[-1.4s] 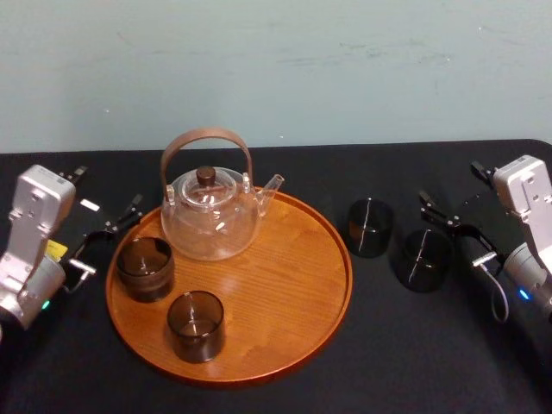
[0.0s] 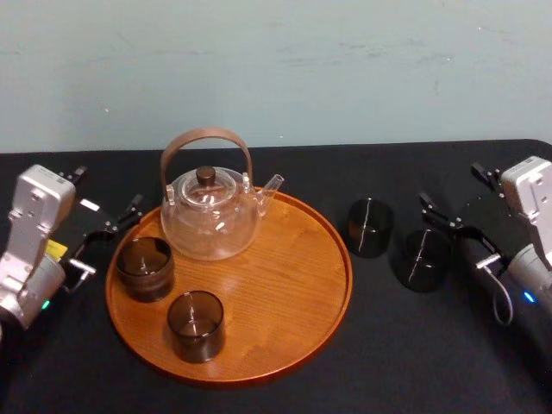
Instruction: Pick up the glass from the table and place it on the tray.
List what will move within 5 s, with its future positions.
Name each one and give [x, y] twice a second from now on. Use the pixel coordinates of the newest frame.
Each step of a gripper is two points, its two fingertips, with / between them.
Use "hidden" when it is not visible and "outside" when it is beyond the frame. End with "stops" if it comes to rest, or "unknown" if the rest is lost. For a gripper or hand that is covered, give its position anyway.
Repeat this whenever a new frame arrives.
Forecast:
robot's right gripper: [425, 191]/[474, 166] [426, 202]/[474, 178] [423, 233]/[469, 209] [428, 244]/[474, 221] [424, 255]/[467, 233] [421, 259]/[464, 238] [412, 262]/[454, 241] [410, 264]/[451, 242] [401, 260]/[441, 239] [398, 258]/[437, 237] [399, 256]/[435, 237]

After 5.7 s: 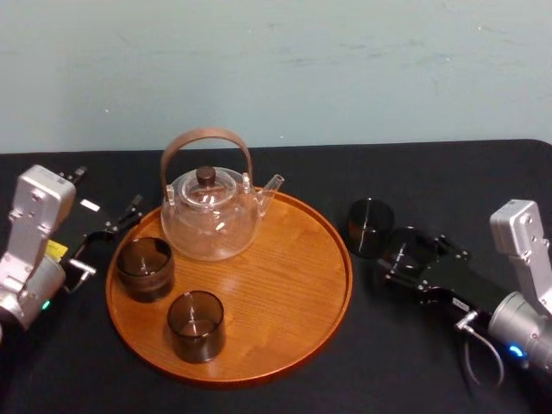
smoky glass cup: [407, 258] [356, 269] [323, 277] [290, 286] [276, 294] [270, 300] stops
robot's right gripper: [380, 259]/[415, 235] [328, 273]/[361, 243] [288, 281]/[319, 250] [262, 292]/[293, 258] [251, 302]/[280, 267] [245, 308]/[274, 272] [244, 310]/[273, 274] [244, 312]/[275, 273] [258, 297]/[291, 257] [290, 301]/[324, 259] [354, 276]/[393, 242]

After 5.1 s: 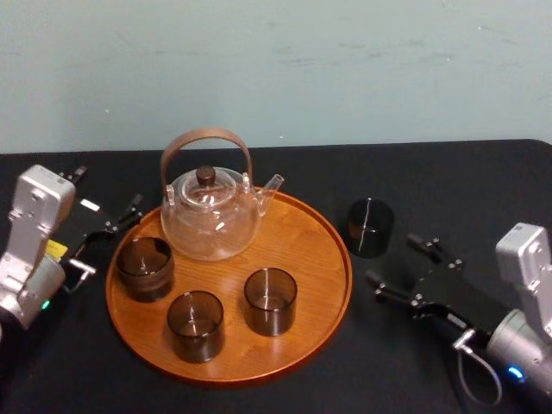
robot's right gripper: [370, 269]/[410, 237] [407, 245]/[449, 221] [388, 236]/[427, 213] [372, 237]/[409, 214] [360, 233]/[397, 209] [354, 229]/[390, 206] [351, 230]/[386, 207] [345, 230]/[379, 207] stops

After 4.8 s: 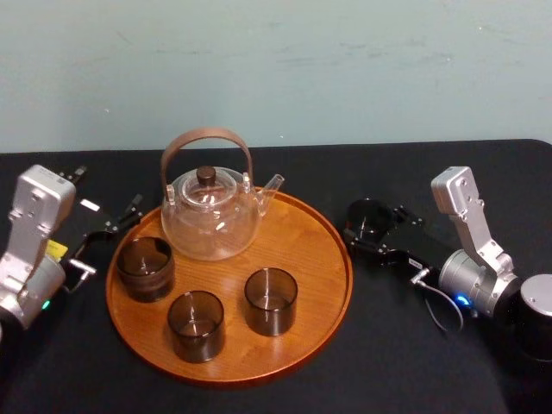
smoky glass cup: [368, 228] [368, 228] [368, 228] [367, 221] [354, 208] [329, 208] [302, 222] [291, 228] stops
robot's right gripper: [347, 229]/[379, 207] [347, 229]/[379, 207] [347, 229]/[379, 207] [347, 229]/[379, 207] [336, 206]/[368, 183] [302, 211]/[332, 185] [277, 219]/[305, 193] [271, 232]/[298, 206] [273, 229]/[303, 199] [288, 224]/[320, 193] [353, 210]/[390, 185]

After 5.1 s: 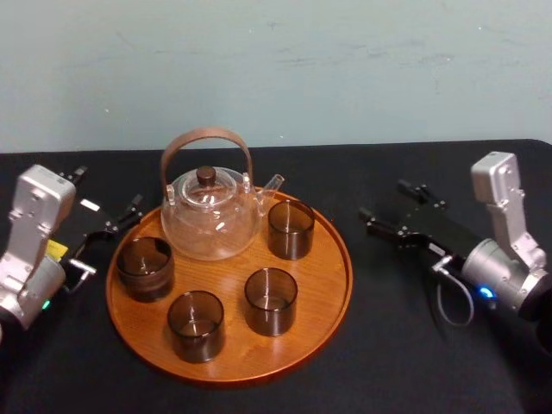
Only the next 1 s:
robot's right gripper: [366, 206]/[403, 183] [383, 200]/[421, 180] [382, 200]/[421, 180]

